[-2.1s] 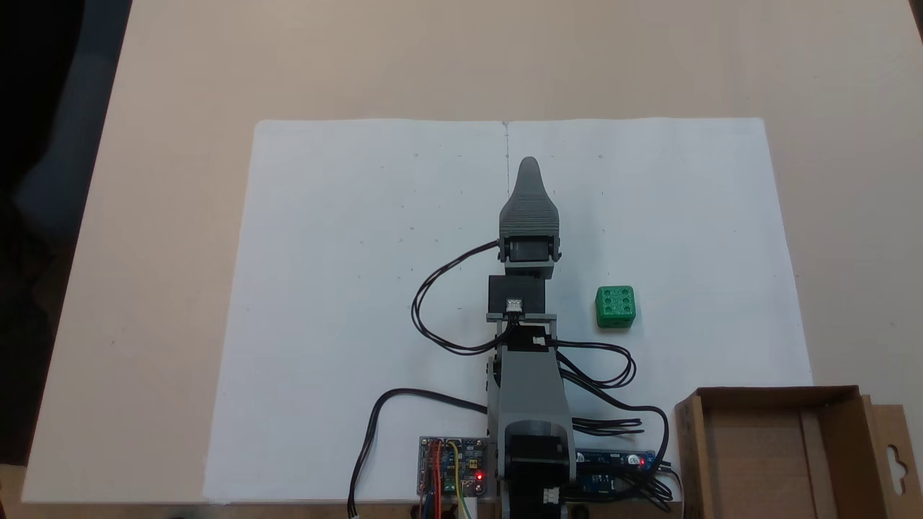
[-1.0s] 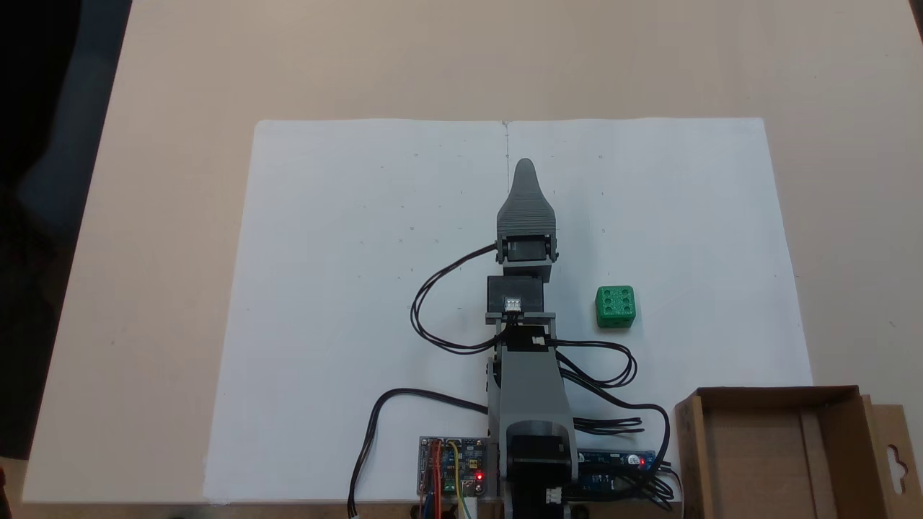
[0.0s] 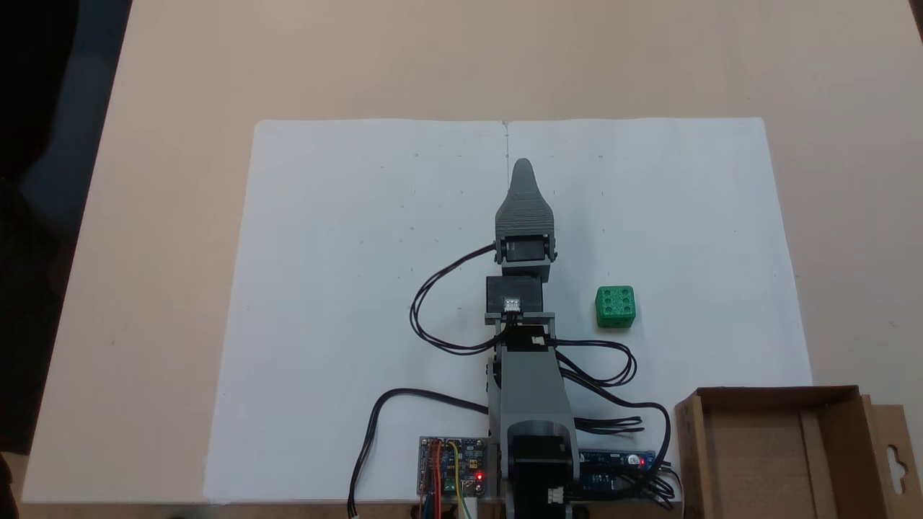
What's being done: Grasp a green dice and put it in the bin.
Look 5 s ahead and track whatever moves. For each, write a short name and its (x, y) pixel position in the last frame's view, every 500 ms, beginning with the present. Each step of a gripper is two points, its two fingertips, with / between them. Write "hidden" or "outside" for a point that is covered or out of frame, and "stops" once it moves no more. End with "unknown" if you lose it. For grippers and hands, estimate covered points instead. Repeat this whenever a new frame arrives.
grey robot gripper: (522, 161)/(522, 173) (517, 161)/(517, 173) (511, 161)/(511, 173) (500, 163)/(500, 174) (495, 151)/(497, 165) (509, 144)/(510, 162) (554, 194)/(552, 215) (598, 235)/(589, 253) (631, 257)/(614, 272) (647, 278)/(625, 292) (640, 295)/(616, 311)

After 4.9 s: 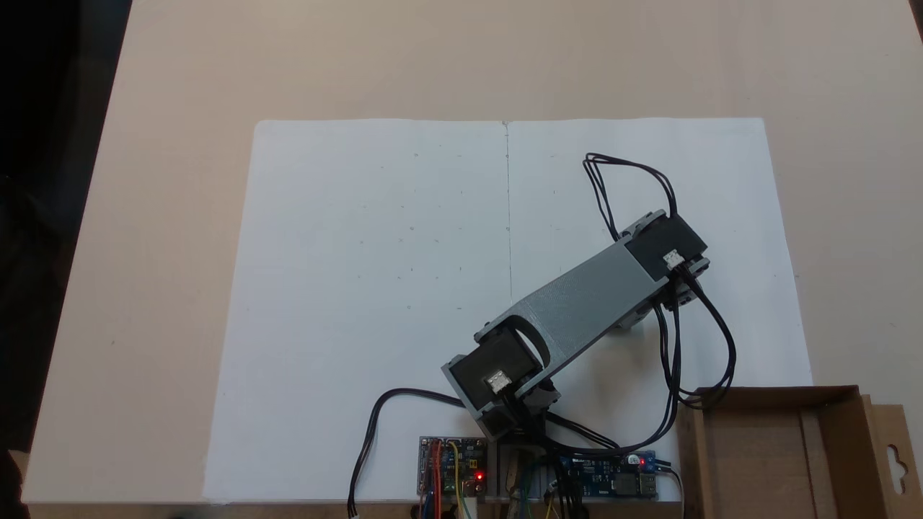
grey robot gripper: (640, 294)/(619, 308) (639, 300)/(607, 320) (645, 303)/(600, 326) (649, 298)/(601, 324) (649, 297)/(600, 326) (652, 306)/(600, 330) (641, 306)/(595, 330) (630, 306)/(589, 330) (625, 303)/(591, 327) (624, 303)/(596, 324) (623, 303)/(600, 321)

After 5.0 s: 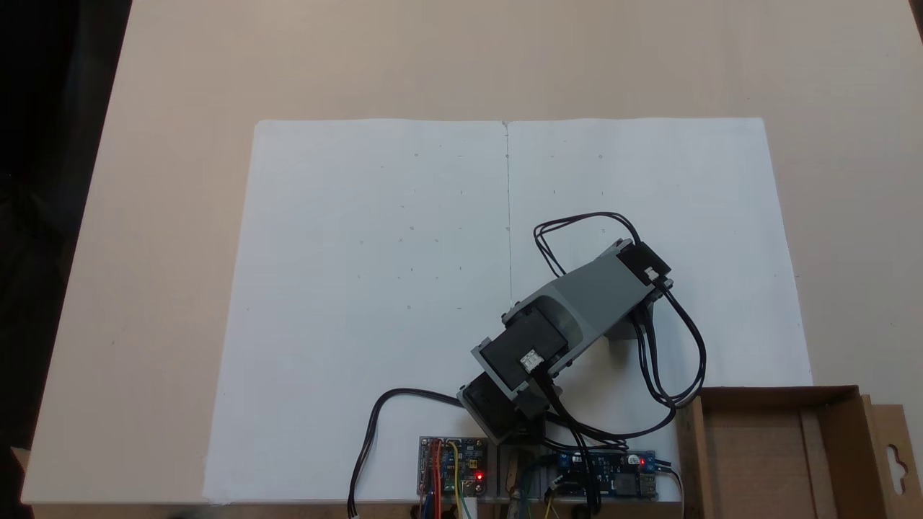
grey robot gripper: (623, 303)/(600, 321) (623, 303)/(600, 321) (638, 283)/(616, 300) (773, 216)/(744, 241) (893, 371)/(851, 376) (819, 441)/(779, 435) (861, 415)/(774, 416) (808, 259)/(746, 280) (712, 90)/(691, 129) (585, 81)/(579, 112) (534, 170)/(533, 186)

